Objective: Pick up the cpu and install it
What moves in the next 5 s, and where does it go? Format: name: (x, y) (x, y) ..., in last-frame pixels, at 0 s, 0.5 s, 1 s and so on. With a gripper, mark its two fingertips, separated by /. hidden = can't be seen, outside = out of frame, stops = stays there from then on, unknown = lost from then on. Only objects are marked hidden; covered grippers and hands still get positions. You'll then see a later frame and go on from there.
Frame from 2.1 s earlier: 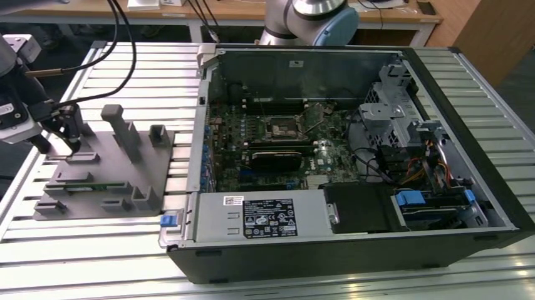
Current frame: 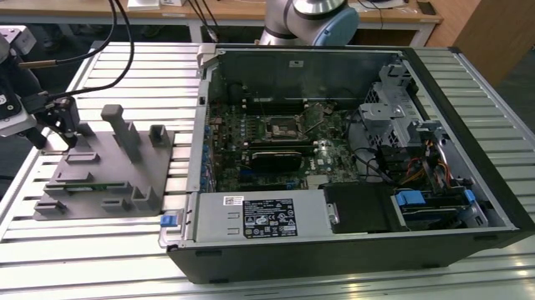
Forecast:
silver square CPU: (55, 142) (54, 141) (53, 140) (52, 139) (51, 138) (50, 137) (49, 135) (48, 134) (47, 133) stops
gripper: (80, 151)/(55, 152) (79, 150)/(54, 151) (79, 149)/(53, 150) (78, 148)/(52, 149) (77, 147)/(51, 148) (76, 145)/(50, 146) (75, 144)/(48, 145) (74, 142)/(47, 144) (73, 141)/(46, 143) stops

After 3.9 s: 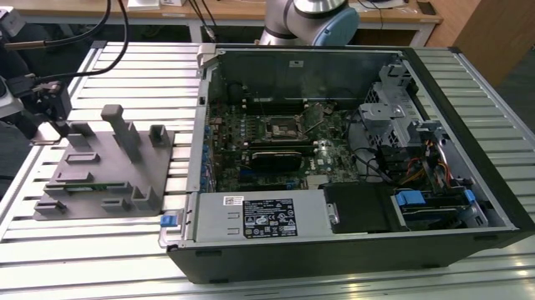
silver square CPU: (47, 133) (46, 132) (45, 131) (43, 130) (42, 129) (41, 128) (40, 126) (38, 125) stops
gripper: (73, 142)/(46, 143) (72, 140)/(45, 142) (71, 139)/(44, 141) (70, 138)/(43, 139) (69, 137)/(42, 138) (68, 136)/(41, 137) (67, 135)/(40, 136) (66, 134)/(39, 135) stops

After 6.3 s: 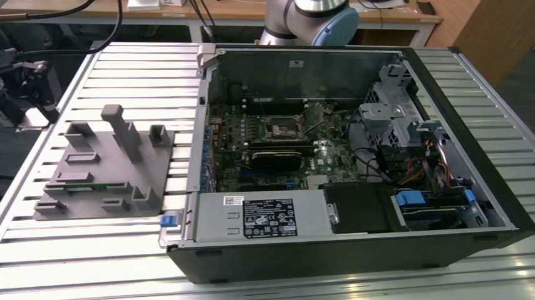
silver square CPU: (33, 119) (31, 117) (29, 115) (28, 113) (26, 111) (24, 109) (22, 107) (20, 105) (18, 103) (16, 100) (13, 97)
gripper: (63, 129)/(35, 130) (61, 127)/(33, 128) (59, 125)/(31, 126) (58, 123)/(29, 124) (56, 121)/(27, 122) (55, 120)/(25, 121) (53, 118)/(24, 119) (52, 117)/(23, 118) (51, 115)/(21, 116) (49, 113)/(19, 114) (47, 110)/(16, 111)

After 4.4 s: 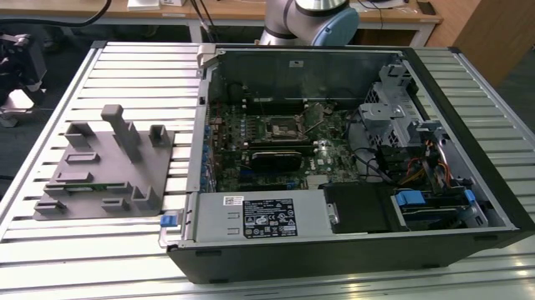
silver square CPU: (17, 101) (14, 97) (10, 93) (7, 88) (2, 82) (1, 76) (0, 69) (0, 66) (1, 64) (2, 63) (6, 63)
gripper: (49, 113)/(19, 114) (47, 110)/(17, 112) (44, 106)/(13, 107) (40, 101)/(8, 102) (36, 96)/(4, 97) (31, 90)/outside (27, 84)/outside (24, 80)/outside (27, 80)/outside (34, 80)/outside (40, 80)/(7, 81)

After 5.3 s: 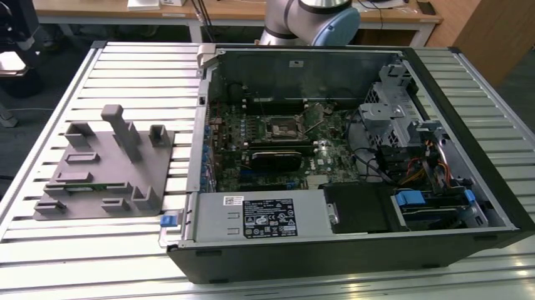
silver square CPU: (9, 63) (14, 63) (18, 63) (23, 63) (27, 63) (31, 63) (35, 63) (40, 63) (44, 63) (47, 63) (51, 63)
gripper: (43, 80)/(9, 81) (47, 80)/(14, 81) (52, 80)/(19, 81) (56, 80)/(23, 81) (59, 79)/(26, 81) (63, 79)/(29, 80) (68, 79)/(34, 80) (72, 79)/(39, 80) (76, 79)/(42, 80) (79, 79)/(45, 80) (82, 79)/(49, 80)

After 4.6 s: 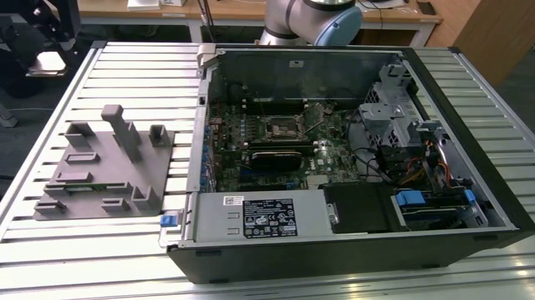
silver square CPU: (48, 63) (51, 63) (55, 63) (58, 63) (62, 63) (66, 63) (69, 63) (73, 63) (77, 63) (81, 63) (85, 63)
gripper: (79, 79)/(46, 80) (82, 79)/(49, 80) (85, 79)/(52, 80) (89, 79)/(56, 80) (92, 79)/(59, 80) (95, 79)/(62, 80) (99, 79)/(66, 79) (102, 78)/(69, 79) (105, 78)/(72, 79) (109, 78)/(76, 79) (113, 78)/(80, 79)

